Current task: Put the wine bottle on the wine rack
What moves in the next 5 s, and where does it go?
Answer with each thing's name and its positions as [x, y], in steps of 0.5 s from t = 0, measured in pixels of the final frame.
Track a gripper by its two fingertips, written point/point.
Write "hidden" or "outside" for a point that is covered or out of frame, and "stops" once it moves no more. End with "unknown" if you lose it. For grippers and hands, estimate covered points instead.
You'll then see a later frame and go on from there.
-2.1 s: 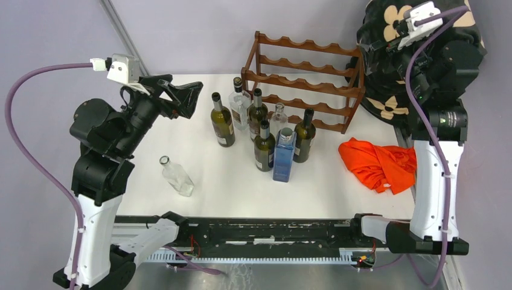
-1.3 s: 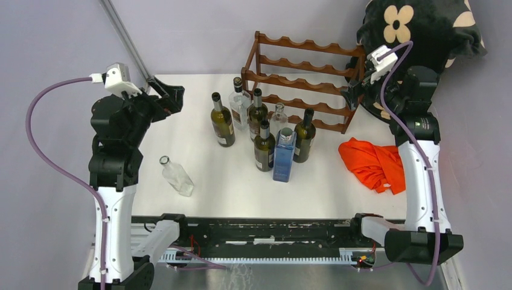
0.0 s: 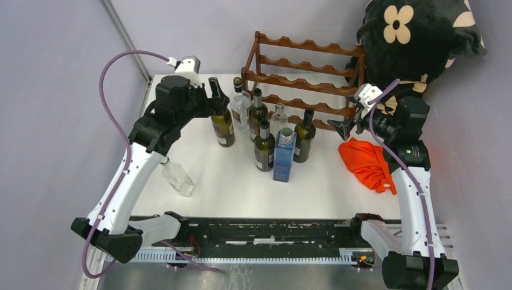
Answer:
dark green wine bottle: [304, 139] [304, 139] [304, 139] [317, 129] [333, 108] [346, 80] [344, 79] [346, 79] [349, 79] [347, 73] [332, 54]
robot's left gripper: [204, 100]/[227, 99] [215, 99]/[237, 102] [219, 89]/[240, 93] [228, 91]/[246, 97] [268, 88]/[283, 102] [307, 82]/[322, 97] [321, 84]/[328, 103] [330, 86]/[334, 106] [340, 93]/[342, 109] [331, 83]/[336, 102] [314, 70]/[322, 90]
robot's right gripper: [329, 120]/[346, 98] [312, 137]/[321, 113] [301, 129]/[305, 115] [306, 120]/[309, 114] [343, 87]/[349, 83] [367, 50]/[372, 47] [367, 47]/[371, 44] [366, 48]/[370, 45] [367, 47]/[371, 44] [364, 52]/[372, 43] [365, 71]/[381, 49]

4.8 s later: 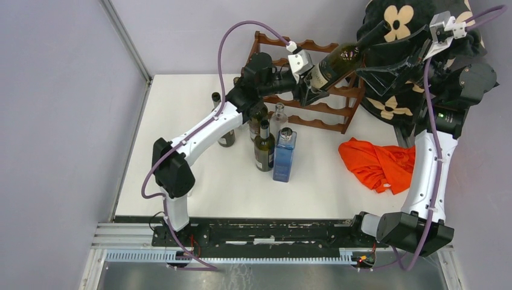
dark green wine bottle: [342, 61] [310, 41] [292, 52] [268, 115] [271, 147] [275, 179] [277, 195] [276, 191] stops
robot's left gripper: [321, 71]/[328, 92] [289, 53]/[299, 74] [271, 62]/[281, 87] [247, 123]/[253, 147] [251, 169]/[252, 191] [257, 186]/[256, 208] [255, 186]/[253, 208] [258, 181]/[256, 203] stops
robot's right gripper: [359, 67]/[373, 46] [372, 79]/[388, 57] [373, 71]/[396, 52] [352, 104]/[371, 83] [344, 130]/[358, 112] [333, 156]/[341, 134] [316, 181]/[317, 157] [306, 202]/[303, 179] [298, 203]/[296, 183] [300, 197]/[300, 189] [301, 197]/[300, 190]

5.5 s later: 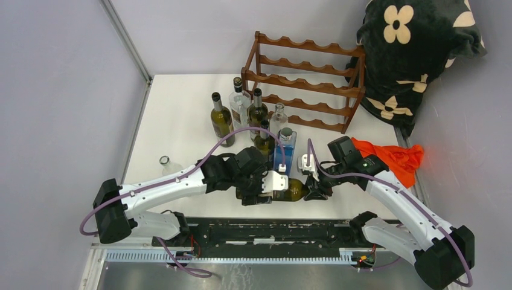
dark green wine bottle: [279, 190] [283, 192] [279, 185] [288, 166] [306, 141] [325, 116] [326, 139] [331, 143] [334, 141] [338, 139] [339, 133]
robot's left gripper: [261, 180]/[261, 201] [264, 175]/[264, 201] [257, 130]/[268, 161] [208, 71]/[237, 95] [207, 75]/[237, 96] [233, 102]/[258, 122] [227, 103]/[253, 123] [224, 108]/[250, 127] [224, 108]/[250, 127] [225, 108]/[251, 127] [230, 107]/[255, 127]
robot's right gripper: [304, 198]/[303, 190] [307, 199]/[306, 191] [310, 200]/[308, 191] [299, 166]/[298, 157] [310, 124]/[312, 116] [336, 137]/[342, 133] [337, 165]/[343, 161] [340, 167]/[347, 165] [337, 167]/[343, 167] [338, 163]/[345, 163] [335, 156]/[342, 157]

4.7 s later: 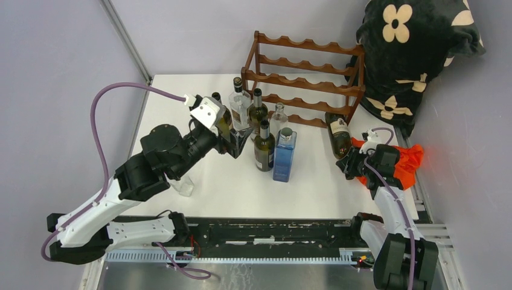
dark green wine bottle: [339, 139] [338, 129] [337, 119] [337, 109] [336, 103] [335, 101] [334, 100] [333, 98] stops
robot's left gripper: [227, 107]/[253, 127] [229, 107]/[255, 126] [232, 106]/[258, 124] [231, 102]/[258, 119] [234, 101]/[260, 118] [234, 99]/[260, 116] [234, 99]/[260, 116] stops
robot's right gripper: [338, 162]/[344, 163] [333, 151]/[339, 152] [330, 138]/[337, 140] [330, 131]/[337, 133] [329, 125]/[336, 126] [329, 124]/[336, 125] [329, 125]/[336, 125] [329, 120]/[336, 120] [330, 118]/[339, 119] [334, 112]/[344, 113] [335, 116]/[346, 118]

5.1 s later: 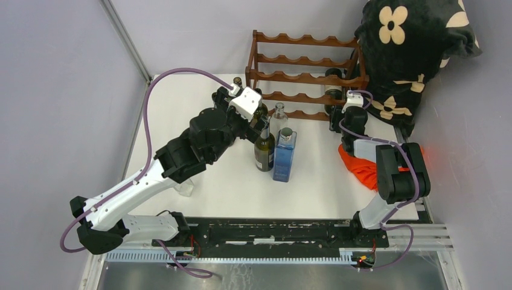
robot's left gripper: [238, 99]/[263, 116] [238, 99]/[263, 116] [238, 98]/[264, 115] [239, 97]/[264, 115] [241, 95]/[267, 113] [247, 91]/[272, 110] [253, 93]/[277, 112] [270, 111]/[291, 122] [278, 120]/[301, 128] [282, 130]/[299, 138] [283, 135]/[296, 142]
robot's right gripper: [334, 119]/[345, 120] [332, 123]/[341, 124] [332, 125]/[339, 126] [333, 122]/[340, 123] [330, 119]/[346, 120] [329, 128]/[345, 121] [329, 126]/[342, 112] [326, 134]/[338, 117] [325, 143]/[338, 128] stops

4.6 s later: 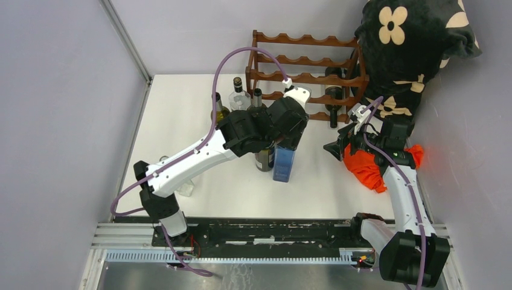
blue square glass bottle: [284, 155] [285, 155] [291, 158] [296, 161] [302, 160] [307, 161] [309, 161] [316, 162] [318, 160] [320, 160] [320, 163]
robot's left gripper: [283, 131]/[298, 138] [284, 136]/[295, 141] [289, 138]/[298, 143] [294, 139]/[303, 145] [302, 137]/[310, 144] [307, 137]/[315, 143] [310, 137]/[318, 143] [302, 117]/[325, 132] [291, 129]/[311, 147] [300, 139]/[319, 157] [301, 139]/[320, 156]
robot's right gripper: [324, 146]/[338, 131] [324, 146]/[338, 131] [324, 149]/[337, 133] [324, 157]/[333, 133] [322, 162]/[329, 138] [308, 161]/[314, 137] [302, 159]/[307, 143] [310, 155]/[316, 141] [320, 144]/[328, 138] [329, 136]/[335, 136] [329, 142]/[334, 143]

